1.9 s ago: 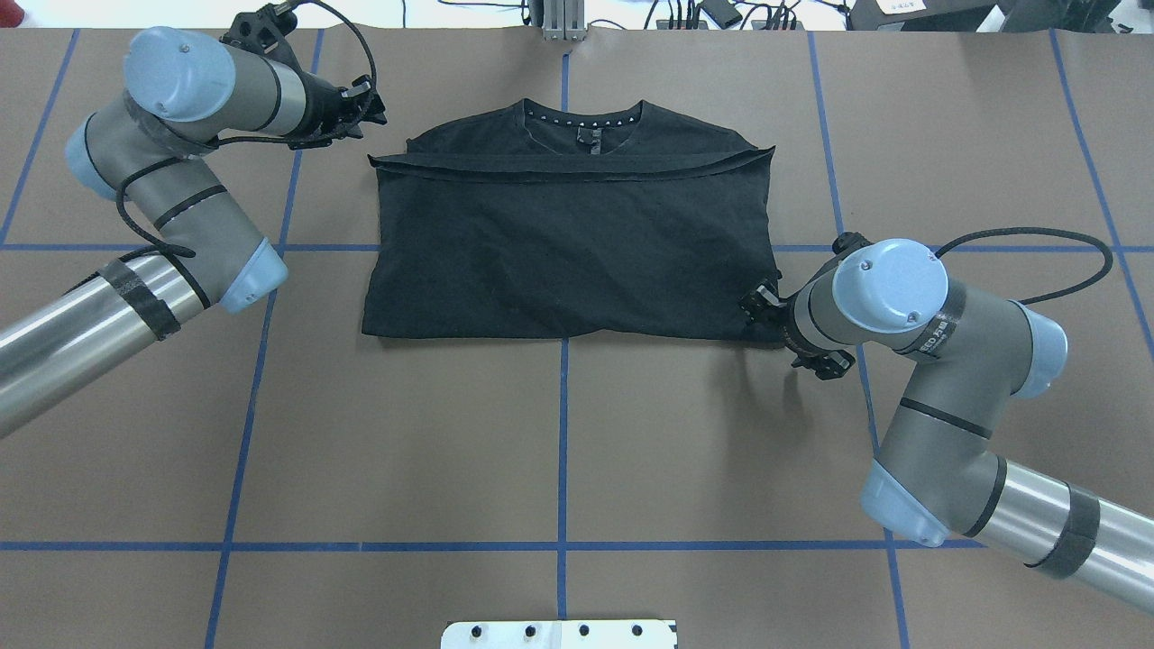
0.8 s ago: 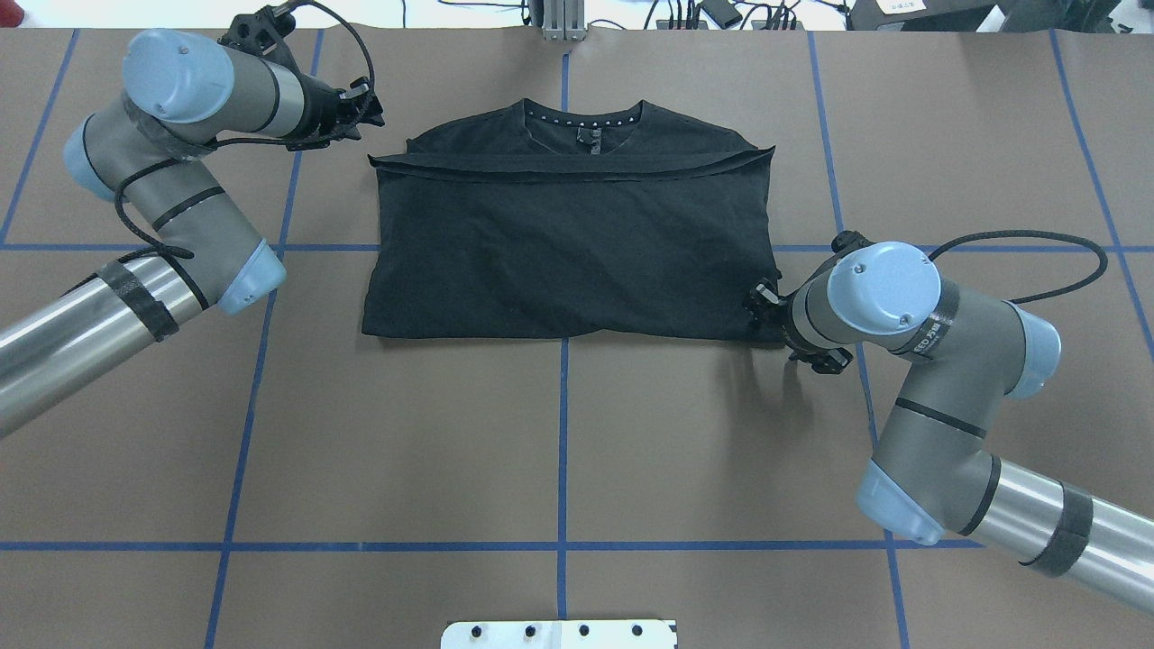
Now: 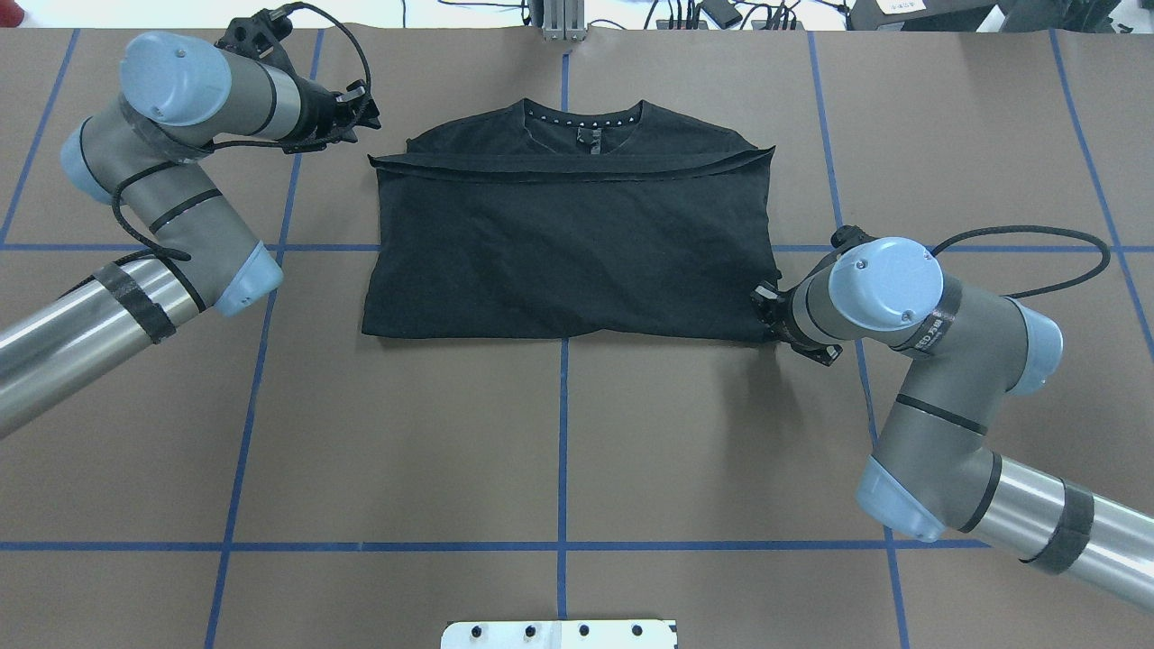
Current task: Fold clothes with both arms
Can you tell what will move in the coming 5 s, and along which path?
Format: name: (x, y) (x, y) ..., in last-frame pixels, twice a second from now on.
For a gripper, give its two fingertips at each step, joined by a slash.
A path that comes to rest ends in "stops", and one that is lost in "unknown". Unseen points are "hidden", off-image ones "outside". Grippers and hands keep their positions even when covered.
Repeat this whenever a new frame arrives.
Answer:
black T-shirt: (572, 227) (579, 233) (614, 277) (635, 338) (653, 393) stops
robot's left gripper: (355, 136)/(377, 123) (355, 136)/(376, 123) (353, 137)/(374, 124) (364, 141)/(386, 127) (373, 165)/(396, 148) (389, 270)/(416, 251) (390, 328)/(419, 312) (393, 344)/(421, 329) (396, 347)/(423, 332) (396, 346)/(423, 333) (408, 337)/(413, 335)
robot's right gripper: (773, 330)/(774, 331) (789, 331)/(790, 332) (814, 409)/(815, 410) (775, 564)/(777, 565) (753, 647)/outside (732, 565)/(797, 634) (732, 490)/(793, 562) stops

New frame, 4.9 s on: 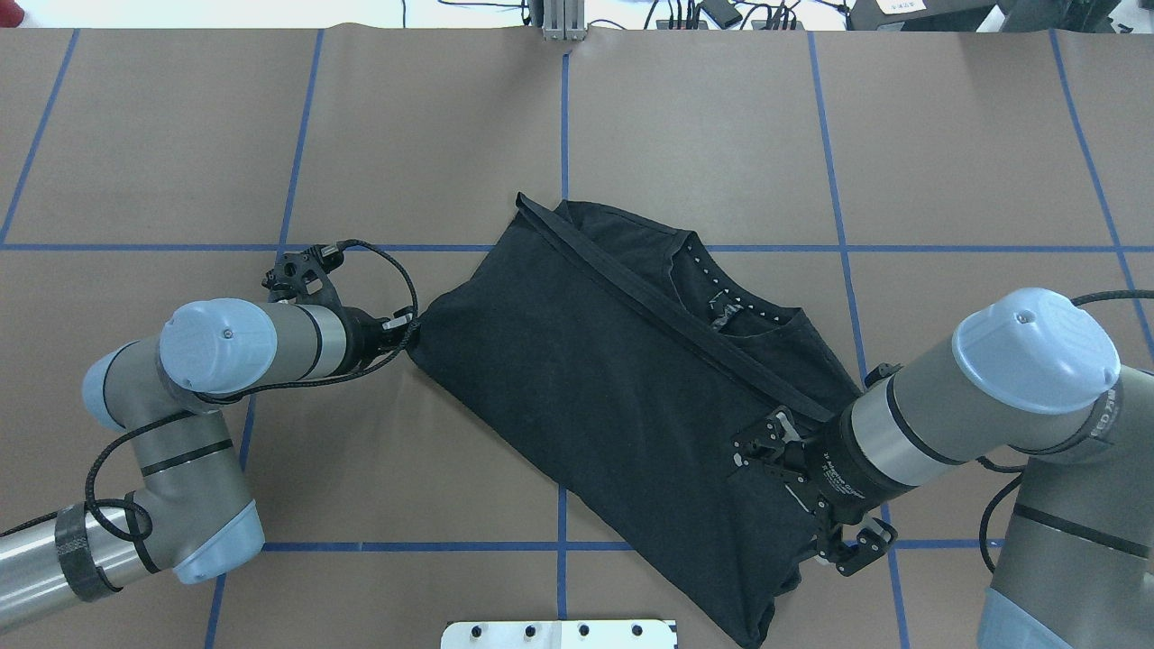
black T-shirt: (653, 393) (648, 388) (619, 349) (595, 301) (584, 278) stops
robot's left gripper: (402, 341)/(419, 333) (406, 319)/(407, 318) (432, 185)/(433, 184) (469, 81)/(471, 80) (486, 63)/(491, 61) (466, 51)/(505, 38) (401, 110)/(441, 97) (335, 160)/(374, 146) (323, 172)/(361, 156) (320, 177)/(359, 161) (318, 181)/(356, 164)
robot's right gripper: (734, 481)/(793, 553) (734, 480)/(793, 552) (736, 445)/(793, 517) (744, 396)/(800, 467) (734, 387)/(790, 453) (699, 410)/(755, 470) (695, 459)/(762, 486) (669, 484)/(727, 472) (664, 468)/(700, 453) (665, 461)/(698, 446) (675, 455)/(681, 452)

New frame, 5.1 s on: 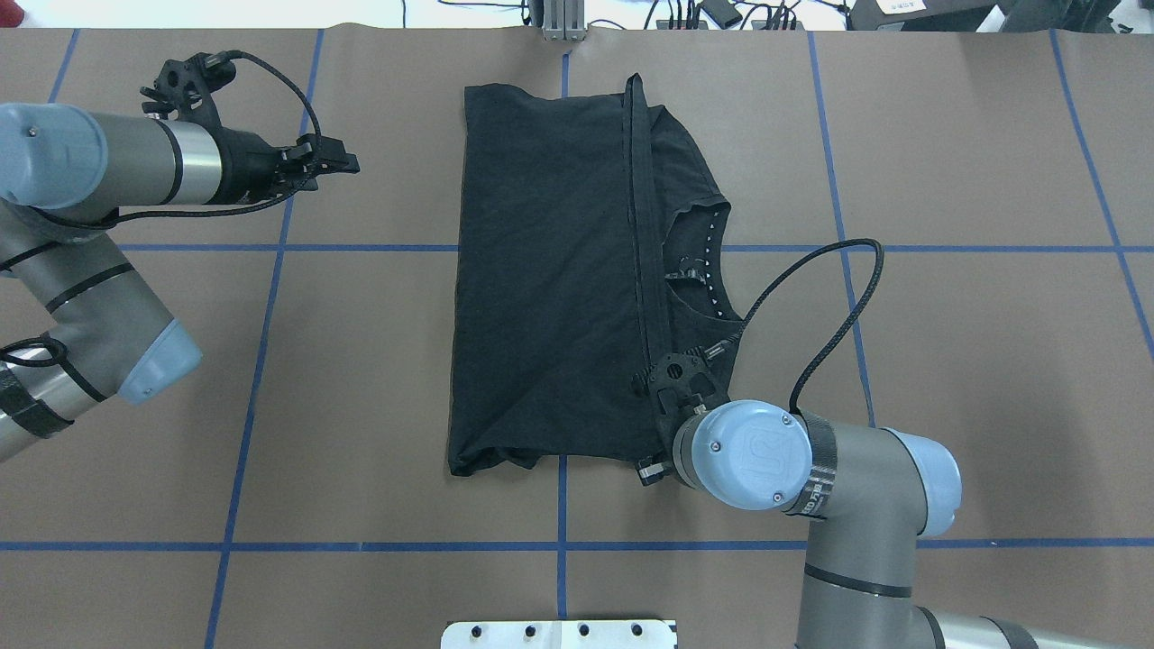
black T-shirt: (584, 278) (590, 285) (611, 317) (611, 317) (611, 317) (611, 317) (611, 317) (612, 318) (616, 326) (618, 334) (618, 335)
robot's left gripper: (318, 181)/(356, 165) (318, 182)/(356, 165) (319, 182)/(357, 164) (320, 182)/(357, 164) (321, 181)/(358, 163) (323, 184)/(361, 166) (325, 187)/(362, 169) (325, 188)/(363, 170) (363, 219)/(397, 191) (429, 338)/(459, 305) (450, 441)/(483, 411)
robot's right gripper: (678, 452)/(678, 451) (717, 457)/(718, 456) (747, 496)/(748, 496) (722, 488)/(765, 490) (708, 430)/(765, 471) (706, 416)/(751, 460) (718, 416)/(742, 441) (728, 425)/(731, 427) (731, 435)/(733, 437) (731, 448)/(734, 451) (732, 448)/(735, 451)

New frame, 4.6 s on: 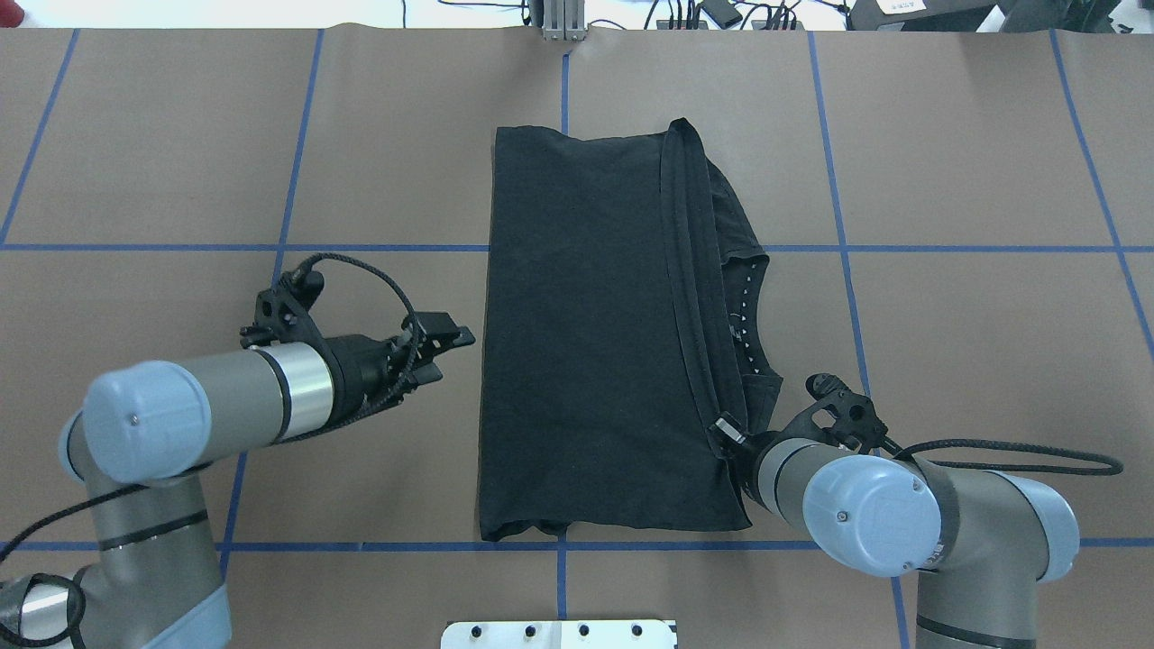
black T-shirt: (618, 335) (618, 335) (618, 335) (618, 336) (618, 337) (618, 338) (620, 340) (625, 332) (634, 301) (634, 272) (631, 252)
robot's left gripper: (437, 360)/(467, 327) (453, 457)/(485, 428) (464, 505)/(496, 479) (471, 519)/(501, 496) (475, 530)/(503, 508) (481, 531)/(502, 515) (491, 525)/(492, 523) (498, 521)/(499, 520) (505, 394)/(506, 393) (503, 208)/(504, 207) (476, 129)/(482, 124)
robot's right gripper: (732, 448)/(734, 451) (732, 448)/(735, 451) (731, 448)/(734, 451) (730, 448)/(733, 451) (730, 450)/(733, 452) (730, 451)/(732, 454) (730, 452)/(732, 454) (740, 461)/(743, 464) (760, 411)/(762, 414) (732, 262)/(734, 266) (721, 179)/(728, 187)

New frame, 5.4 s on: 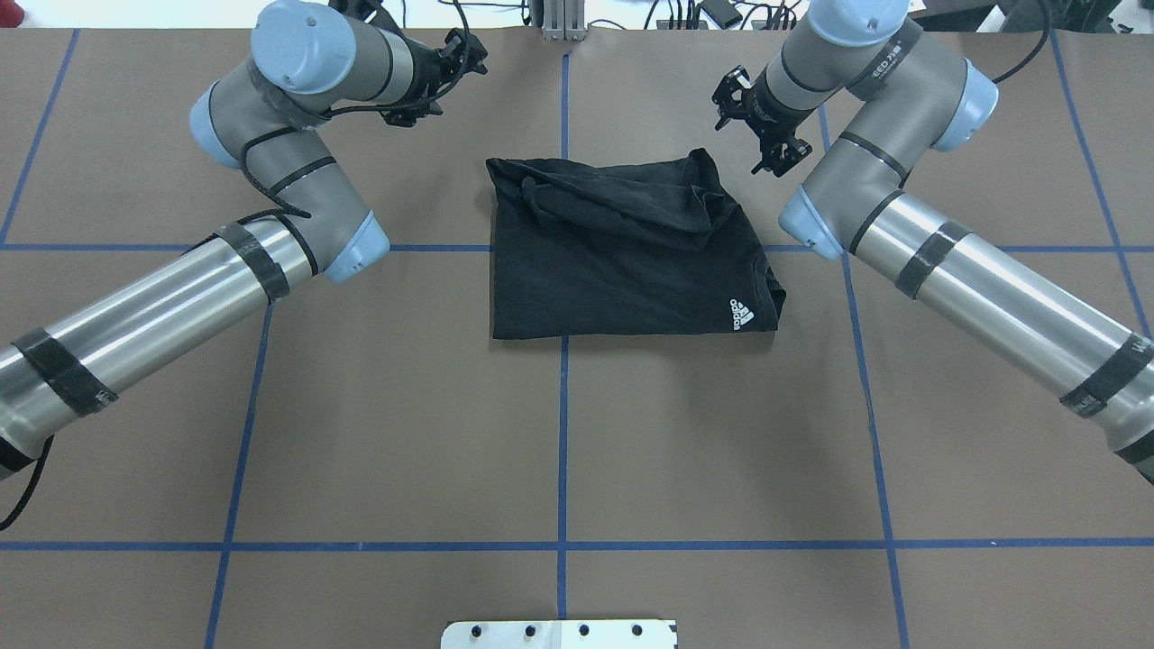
robot's left gripper: (443, 106)/(480, 72) (451, 95)/(497, 52) (453, 86)/(483, 61) (374, 107)/(423, 71) (351, 113)/(400, 77) (349, 115)/(398, 79) (346, 117)/(395, 81) (349, 113)/(398, 76) (344, 111)/(395, 72) (341, 111)/(392, 72) (331, 110)/(383, 74)
robot's right gripper: (722, 132)/(754, 170) (714, 126)/(755, 175) (653, 194)/(699, 242) (593, 230)/(641, 272) (588, 243)/(612, 263) (598, 259)/(598, 259) (609, 245)/(609, 245) (628, 202)/(628, 202) (650, 125)/(650, 125) (617, 113)/(617, 113) (562, 192)/(562, 192)

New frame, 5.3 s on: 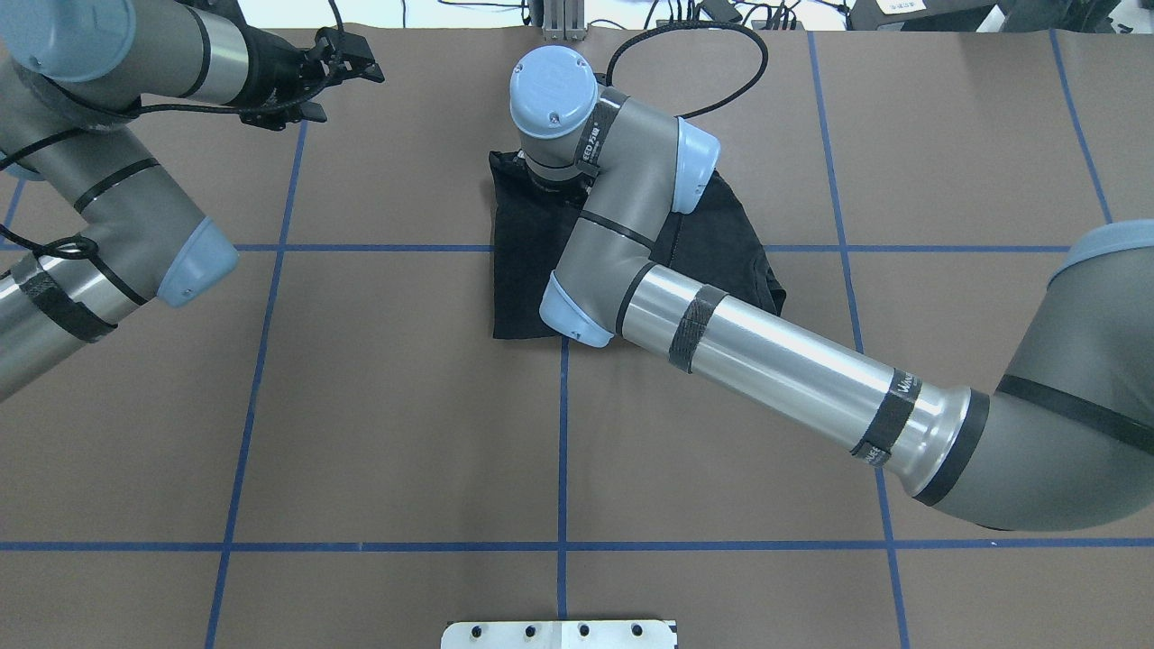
robot's left gripper: (326, 112)/(378, 76) (322, 114)/(374, 77) (321, 112)/(373, 75) (318, 111)/(372, 72) (319, 108)/(373, 70) (321, 100)/(376, 60) (321, 95)/(377, 55) (314, 97)/(373, 62) (253, 116)/(318, 116) (73, 126)/(134, 155) outside
robot's right gripper: (563, 201)/(563, 201) (562, 171)/(562, 171) (563, 111)/(563, 111) (606, 118)/(606, 118) (659, 186)/(659, 186) (696, 178)/(696, 178) (715, 145)/(715, 145) (758, 100)/(758, 100) (839, 146)/(861, 153) (1002, 192)/(1073, 203) outside

